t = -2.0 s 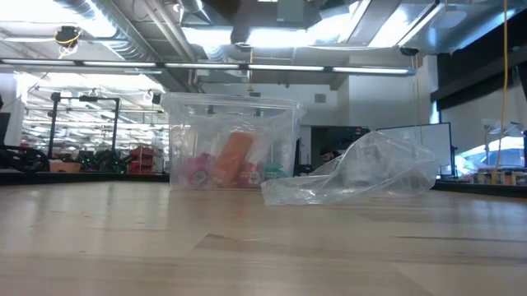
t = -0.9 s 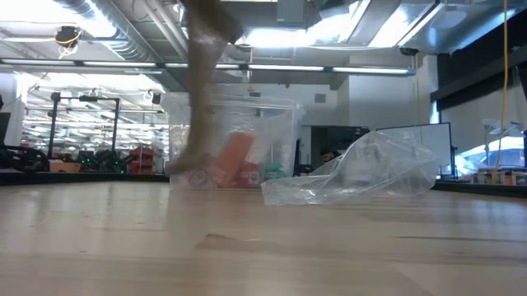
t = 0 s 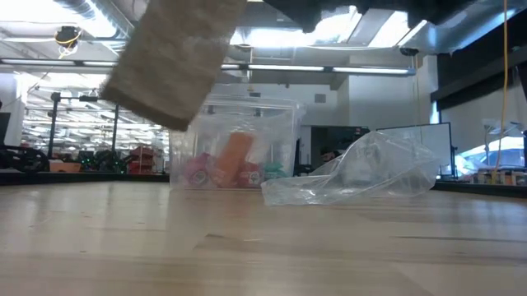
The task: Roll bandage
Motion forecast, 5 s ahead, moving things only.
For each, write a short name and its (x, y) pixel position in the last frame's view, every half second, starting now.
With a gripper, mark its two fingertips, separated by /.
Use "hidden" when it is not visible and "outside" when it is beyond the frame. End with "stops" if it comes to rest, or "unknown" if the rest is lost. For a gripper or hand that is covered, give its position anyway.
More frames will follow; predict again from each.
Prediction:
brown elastic bandage: (175, 59) (184, 62) (235, 53) (238, 48) (201, 53) (221, 54) (222, 49) (223, 45) (245, 40) (244, 39) (245, 52)
robot's right gripper: outside outside outside outside outside outside outside outside outside outside (252, 8)/(253, 8)

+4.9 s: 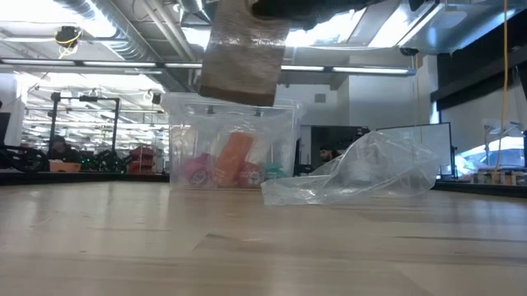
brown elastic bandage: (245, 53) (245, 49) (279, 43) (271, 39) (236, 36) (227, 33) (244, 32) (244, 33) (244, 34) (245, 35) hidden
robot's right gripper: (253, 9)/(253, 9) outside/(255, 13) outside/(281, 0) (329, 10)/(317, 36) outside outside outside/(301, 24) (282, 7)/(276, 35) (268, 6)/(266, 24) outside outside

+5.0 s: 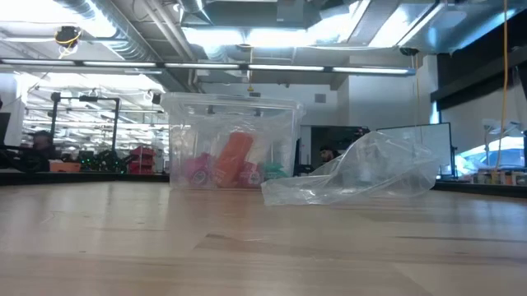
brown elastic bandage: hidden hidden hidden hidden (197, 33) (220, 31) (210, 32) (207, 32) (217, 31) (231, 32) (225, 46)
robot's right gripper: outside outside outside (244, 3)/(244, 15) outside/(250, 6) (256, 13)/(254, 35) (242, 26)/(243, 39) (233, 43)/(233, 44) (243, 51)/(243, 50) (259, 25)/(259, 25) (254, 67)/(254, 67)

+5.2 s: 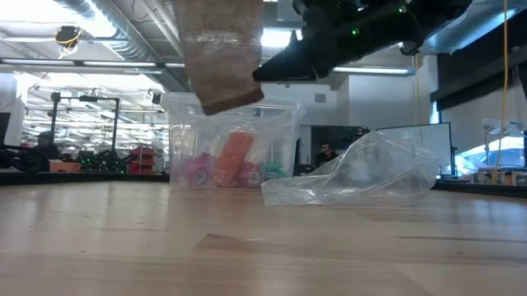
brown elastic bandage: (222, 51) (179, 48) (194, 50) (208, 52) (222, 51) (231, 38) (240, 24) (245, 16) hidden hidden (263, 7)
robot's left gripper: outside outside outside outside outside outside outside (212, 16)/(212, 16) outside outside outside
robot's right gripper: (253, 75)/(253, 76) (303, 11)/(292, 38) (275, 1)/(269, 27) outside/(249, 20) (239, 12)/(238, 14) (249, 28)/(249, 27) outside outside outside outside outside

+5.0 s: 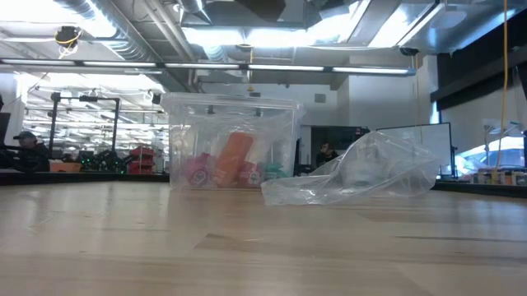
brown elastic bandage: (263, 7) (260, 10) (255, 12) (241, 24) (225, 31) (224, 15) (222, 11) (237, 17) (237, 9) (231, 12) (235, 13)
robot's right gripper: outside outside outside outside outside/(298, 3) outside outside outside outside outside (261, 18)/(262, 18)

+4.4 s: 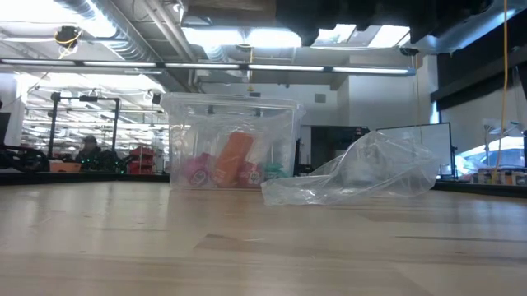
brown elastic bandage: (230, 12) (234, 13) (238, 14) (241, 15) hidden hidden hidden hidden hidden hidden hidden
robot's left gripper: outside outside outside (211, 3)/(211, 3) outside outside outside outside outside outside outside
robot's right gripper: outside (258, 16)/(258, 16) outside outside outside outside outside (272, 2)/(272, 5) outside outside outside

